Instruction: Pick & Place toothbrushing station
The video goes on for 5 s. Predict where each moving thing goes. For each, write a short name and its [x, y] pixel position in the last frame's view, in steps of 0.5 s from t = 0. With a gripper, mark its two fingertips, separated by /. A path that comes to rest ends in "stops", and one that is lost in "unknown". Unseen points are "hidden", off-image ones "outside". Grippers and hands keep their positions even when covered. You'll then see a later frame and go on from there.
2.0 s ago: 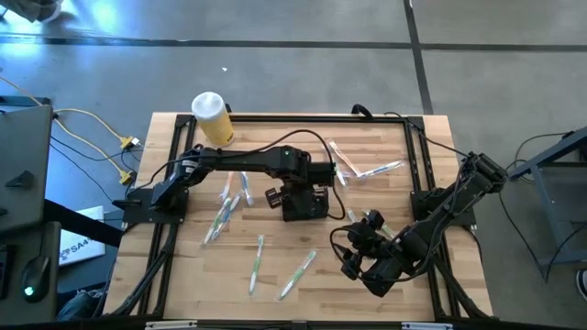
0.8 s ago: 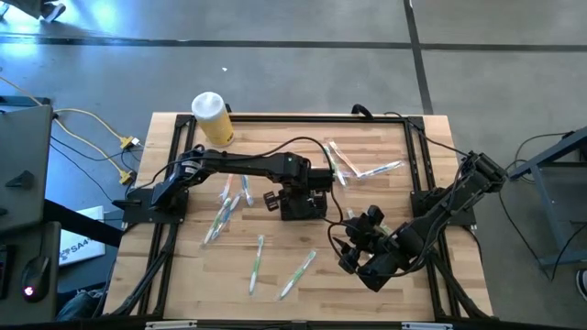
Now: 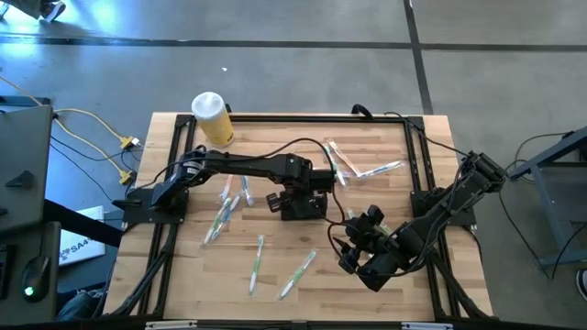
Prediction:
robot's left gripper: [301, 200]/[296, 202] [300, 200]/[295, 202] [302, 200]/[295, 203] [301, 196]/[294, 199] [301, 194]/[294, 197] [299, 193]/[292, 196] [301, 189]/[294, 193] [293, 178]/[288, 185] [285, 160]/[284, 168] [245, 165]/[247, 172] [227, 178]/[231, 184]
robot's right gripper: [333, 236]/[343, 221] [334, 236]/[343, 221] [334, 235]/[343, 221] [334, 235]/[343, 221] [334, 235]/[343, 221] [334, 235]/[343, 221] [334, 235]/[343, 221] [337, 238]/[346, 224] [341, 249]/[349, 233] [350, 256]/[356, 239] [348, 252]/[355, 235]

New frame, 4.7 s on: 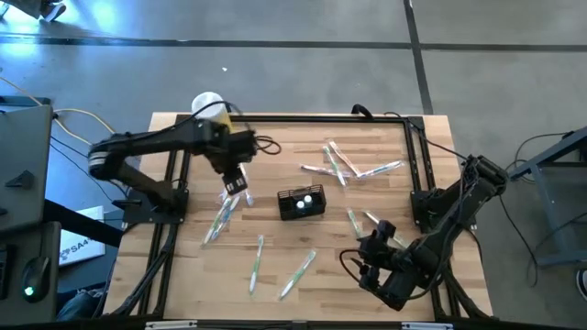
wrapped pink toothbrush: [229, 180] [229, 180] [229, 180] [229, 180] [229, 179] [227, 177] hidden [271, 205] [280, 227] [283, 234] [284, 238]
wrapped blue toothbrush: [246, 183] [246, 183] [246, 183] [246, 183] [247, 186] [250, 194] stops
robot's left gripper: [233, 170]/[236, 177] [221, 179]/[226, 185] [224, 169]/[229, 173] [226, 173]/[232, 177] [225, 177]/[230, 181] [225, 181]/[226, 182] [232, 173]/[232, 173] [261, 191]/[262, 191] [282, 228]/[282, 229] [284, 234]/[284, 234] [285, 234]/[285, 234]
robot's right gripper: [350, 255]/[357, 239] [346, 248]/[353, 231] [345, 244]/[352, 228] [345, 244]/[352, 228] [348, 244]/[354, 228] [349, 244]/[356, 229] [348, 244]/[355, 228] [343, 244]/[349, 228] [307, 249]/[311, 230] [288, 252]/[286, 231] [283, 244]/[280, 225]

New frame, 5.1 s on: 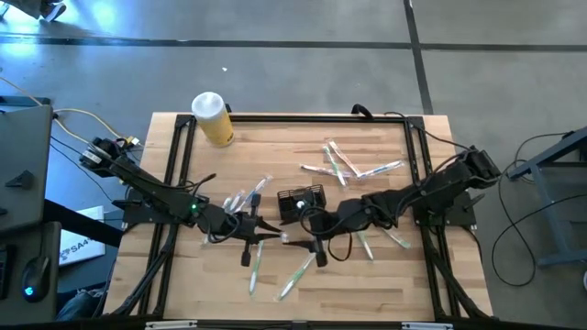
wrapped pink toothbrush: [284, 238] [284, 236] [289, 231] [310, 217] [326, 196] [318, 185] [318, 186] [316, 187] stops
robot's left gripper: [285, 234]/[285, 234] [285, 234]/[285, 234] [286, 228]/[284, 238] [283, 220]/[283, 232] stops
robot's right gripper: [283, 243]/[280, 226] [281, 234]/[281, 233] [284, 234]/[284, 233] [316, 211]/[316, 210] [330, 188]/[330, 188] [318, 178]/[318, 178] [320, 181]/[320, 180] [319, 179]/[319, 179] [312, 180]/[312, 179] stops

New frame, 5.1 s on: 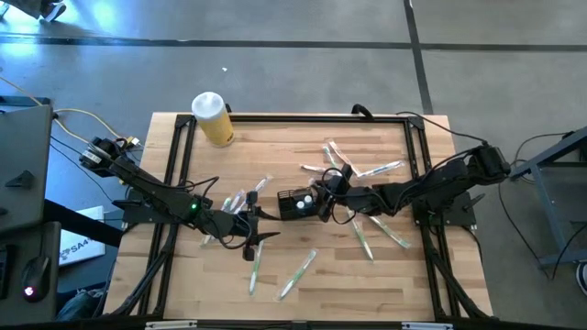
wrapped blue toothbrush: [380, 170] [380, 170] [380, 170] [380, 170] [380, 170] [380, 170] [380, 170] [380, 170] [380, 170] [383, 182] [368, 186]
robot's right gripper: [311, 184]/[312, 182] [308, 192]/[312, 184] [307, 188]/[315, 174] [323, 181]/[334, 166] [350, 183]/[360, 170] [368, 179]/[378, 167] [368, 176]/[377, 165] [369, 180]/[373, 167] [370, 183]/[373, 175] [372, 180]/[372, 180] [363, 181]/[363, 181]

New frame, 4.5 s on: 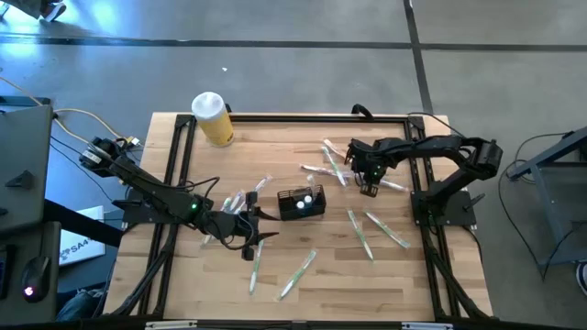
wrapped blue toothbrush: [383, 182] [368, 186] [353, 189] [342, 187] [332, 184] [322, 182] [315, 184] stops
robot's right gripper: [372, 180]/[372, 180] [363, 181]/[363, 181] [341, 189]/[341, 189] [328, 184]/[328, 183] [321, 185]/[321, 184] [319, 178]/[319, 178] [314, 179]/[314, 178] [315, 180]/[315, 180] [314, 181]/[314, 181] [312, 182]/[312, 181] [309, 182]/[310, 182]

